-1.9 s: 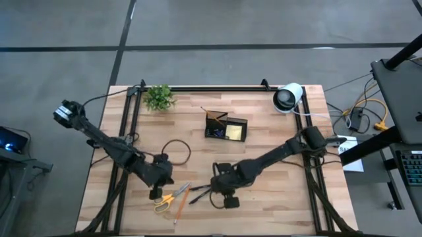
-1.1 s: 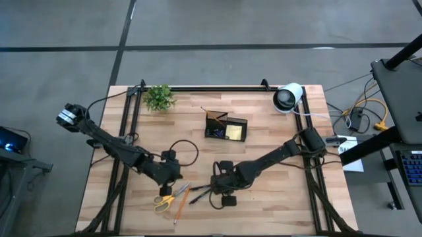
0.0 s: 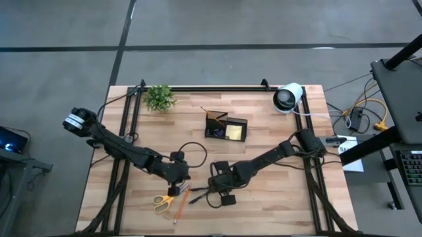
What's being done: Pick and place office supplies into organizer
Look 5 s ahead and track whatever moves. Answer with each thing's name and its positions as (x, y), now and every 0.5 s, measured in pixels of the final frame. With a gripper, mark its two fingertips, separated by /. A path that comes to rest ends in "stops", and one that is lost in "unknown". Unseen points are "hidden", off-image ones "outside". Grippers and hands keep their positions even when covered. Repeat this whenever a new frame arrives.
black pen: (203, 188) (200, 185) (198, 182) (196, 180) (196, 180) (196, 173) (196, 132) (201, 114) (209, 118) (215, 120) (215, 120)
robot's left gripper: (191, 178)/(191, 178) (189, 177)/(189, 177) (187, 176)/(186, 182) (187, 177)/(186, 183) (188, 179)/(188, 181) (189, 173)/(189, 174) (185, 131)/(185, 132) (194, 99)/(194, 99) (207, 104)/(205, 107) (194, 145)/(193, 152) (187, 183)/(187, 184)
robot's right gripper: (218, 187)/(218, 186) (215, 184)/(215, 184) (214, 180)/(214, 180) (213, 180)/(213, 180) (212, 180)/(212, 180) (212, 180)/(212, 177) (230, 166)/(232, 162) (231, 159)/(233, 156) (232, 158)/(234, 155) (221, 177)/(220, 175) (217, 191)/(216, 188)

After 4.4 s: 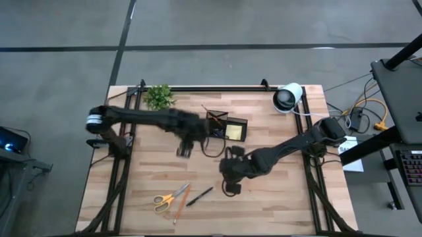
black pen: (200, 196) (200, 196) (200, 196) (199, 196) (197, 197) (195, 197) (192, 196) (191, 195) (190, 188) (193, 162) (200, 125)
orange pencil: (182, 204) hidden hidden hidden hidden (182, 204) (182, 204) (182, 204) hidden hidden (179, 190)
robot's left gripper: (194, 135)/(193, 142) (187, 180)/(187, 180) (189, 197)/(189, 197) (189, 206)/(189, 206) (186, 210)/(186, 210) (184, 203)/(185, 206) (182, 197)/(184, 205) (182, 198)/(184, 205) (184, 198)/(184, 199) (171, 154)/(172, 155) (180, 104)/(180, 105)
robot's right gripper: (226, 172)/(226, 169) (218, 188)/(217, 185) (214, 189)/(213, 186) (210, 191)/(209, 189) (210, 191)/(210, 191) (208, 192)/(208, 191) (205, 192)/(205, 192) (204, 191)/(204, 191) (204, 192)/(204, 190) (203, 176)/(204, 174) (225, 153)/(226, 151)

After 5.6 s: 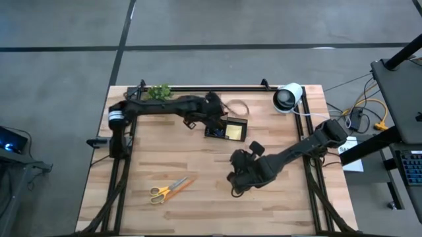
orange pencil: (179, 190) (179, 190) (179, 190) (179, 190) (179, 190) (179, 190) (181, 185) hidden hidden hidden (205, 166)
robot's left gripper: (204, 106)/(203, 107) (201, 108)/(198, 116) (179, 166)/(180, 170) (169, 198)/(169, 198) (170, 206)/(170, 206) (168, 205)/(168, 205) (166, 202)/(166, 202) (157, 174)/(157, 176) (154, 169)/(154, 170) (154, 167)/(154, 169) (159, 170)/(159, 171)
robot's right gripper: (236, 158)/(237, 156) (235, 158)/(236, 156) (204, 176)/(204, 174) (193, 181)/(193, 181) (193, 183)/(193, 183) (192, 180)/(192, 180) (194, 180)/(193, 178) (200, 151)/(202, 146) (208, 158)/(212, 153) (215, 172)/(215, 171) (214, 169)/(215, 166)

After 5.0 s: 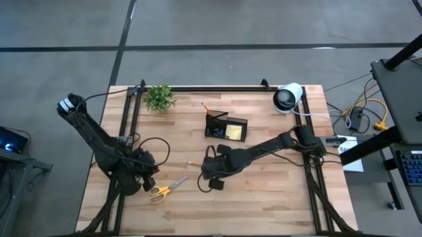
robot's left gripper: (159, 170)/(159, 171) (166, 151)/(166, 152) (173, 147)/(173, 148) (176, 157)/(177, 158) (181, 156)/(181, 158) (183, 157)/(183, 158) stops
robot's right gripper: (214, 169)/(215, 166) (215, 175)/(216, 171) (215, 173)/(217, 170) (221, 184)/(221, 182) (226, 174)/(226, 174) (224, 172)/(224, 172) stops

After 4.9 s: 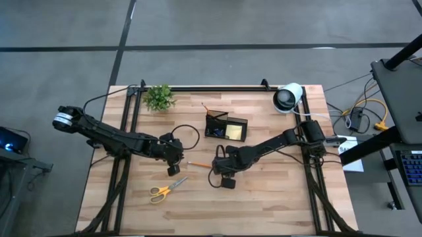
orange pencil: (205, 166) (205, 166) (205, 166) (205, 166) (205, 166) (206, 132) (207, 105) hidden hidden (214, 113) (214, 113)
robot's left gripper: (184, 155)/(185, 156) (184, 157)/(184, 158) (191, 161)/(191, 164) (190, 160)/(190, 167) (192, 162)/(192, 163) (186, 137)/(186, 137) (192, 91)/(192, 91) (205, 101)/(204, 101) (207, 110)/(205, 114) (173, 163)/(173, 167) (158, 195)/(160, 202)
robot's right gripper: (224, 170)/(224, 169) (224, 170)/(224, 170) (224, 170)/(224, 170) (223, 170)/(223, 170) (223, 170)/(223, 170) (238, 166)/(238, 166) (249, 161)/(250, 160) (250, 160)/(250, 159) (249, 157)/(249, 156) (209, 165)/(209, 164) (205, 161)/(205, 160)

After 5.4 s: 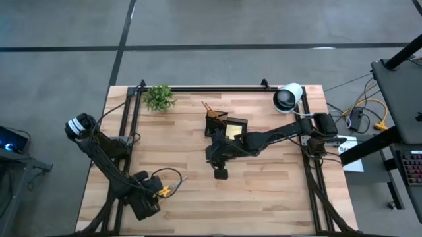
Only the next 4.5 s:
yellow-handled scissors: (166, 191) (166, 191) (167, 191) (176, 168) (188, 139) (199, 111) (207, 113) (210, 117) stops
robot's left gripper: (156, 194)/(158, 201) (157, 193)/(159, 200) (158, 193)/(158, 195) (157, 171)/(157, 174) (172, 114)/(171, 116) (192, 102)/(190, 104) (203, 104)/(201, 106) (212, 120)/(208, 125) (188, 123)/(190, 132) (181, 120)/(181, 128)
robot's right gripper: (207, 162)/(207, 160) (207, 161)/(207, 159) (211, 161)/(211, 160) (217, 151)/(217, 150) (244, 142)/(245, 141) (244, 143)/(245, 141) (244, 145)/(245, 143) (245, 146)/(245, 145) (274, 116)/(275, 115) (269, 138)/(269, 137)

